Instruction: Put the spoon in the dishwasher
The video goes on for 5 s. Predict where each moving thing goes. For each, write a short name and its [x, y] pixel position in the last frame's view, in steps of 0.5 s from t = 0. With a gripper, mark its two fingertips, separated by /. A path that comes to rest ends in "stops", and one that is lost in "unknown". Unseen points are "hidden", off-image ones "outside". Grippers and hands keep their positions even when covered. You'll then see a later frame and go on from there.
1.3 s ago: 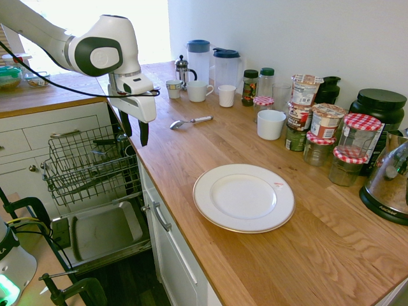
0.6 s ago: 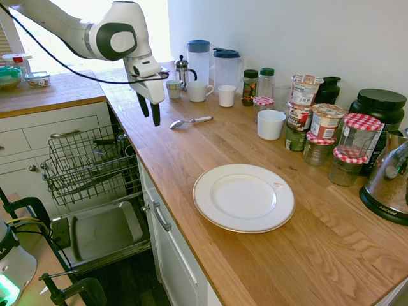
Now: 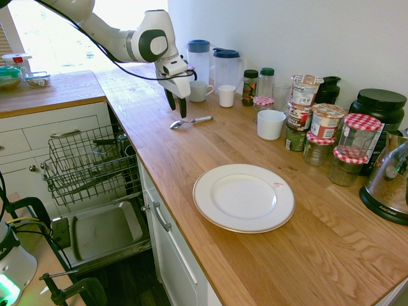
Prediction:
metal spoon with white handle: [191, 122] [191, 122] [191, 122] [189, 122] [188, 123] [187, 123] [170, 109] [120, 106] [94, 121] [78, 139] [78, 161]
gripper: [183, 117]/[174, 110] [191, 121]/[182, 114] [191, 126]/[183, 119] [191, 127]/[182, 120] [188, 127]/[183, 122] [184, 125]/[183, 124] [167, 111]/[167, 111] [114, 107]/[114, 107] [89, 124]/[89, 124] [70, 140]/[70, 139] [74, 168]/[74, 168]

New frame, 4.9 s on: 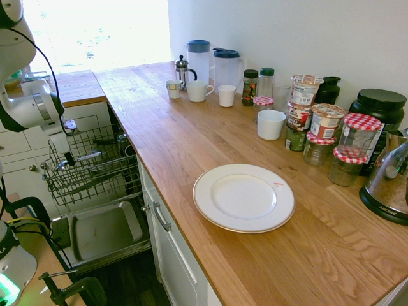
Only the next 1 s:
metal spoon with white handle: [78, 160] [81, 169] [82, 174]
gripper: [73, 165]/[73, 165] [77, 177]/[77, 177] [77, 176]/[77, 176]

